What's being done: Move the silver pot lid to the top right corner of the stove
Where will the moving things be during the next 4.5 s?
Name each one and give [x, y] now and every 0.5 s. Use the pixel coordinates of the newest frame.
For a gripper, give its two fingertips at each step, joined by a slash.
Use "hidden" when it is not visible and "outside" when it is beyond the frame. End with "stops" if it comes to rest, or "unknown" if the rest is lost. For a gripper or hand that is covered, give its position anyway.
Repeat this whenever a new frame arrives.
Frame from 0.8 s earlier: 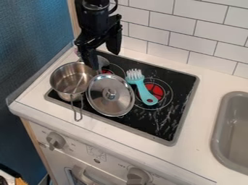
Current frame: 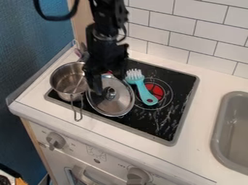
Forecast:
silver pot lid: [110, 95] [110, 95] [110, 94] [111, 91] [124, 79] [154, 66] [172, 78] [180, 84] [181, 84] [182, 85]
steel saucepan with wire handle: [73, 83] [71, 83] [69, 84] stops
black robot gripper: [99, 95]/[121, 80] [105, 97]/[121, 86] [111, 100]/[122, 93] [114, 97]/[122, 91] [126, 83]/[136, 77] [155, 69]/[165, 63] [174, 81]/[184, 76] [180, 85]/[192, 79] [178, 84]/[194, 75] [176, 82]/[196, 71]

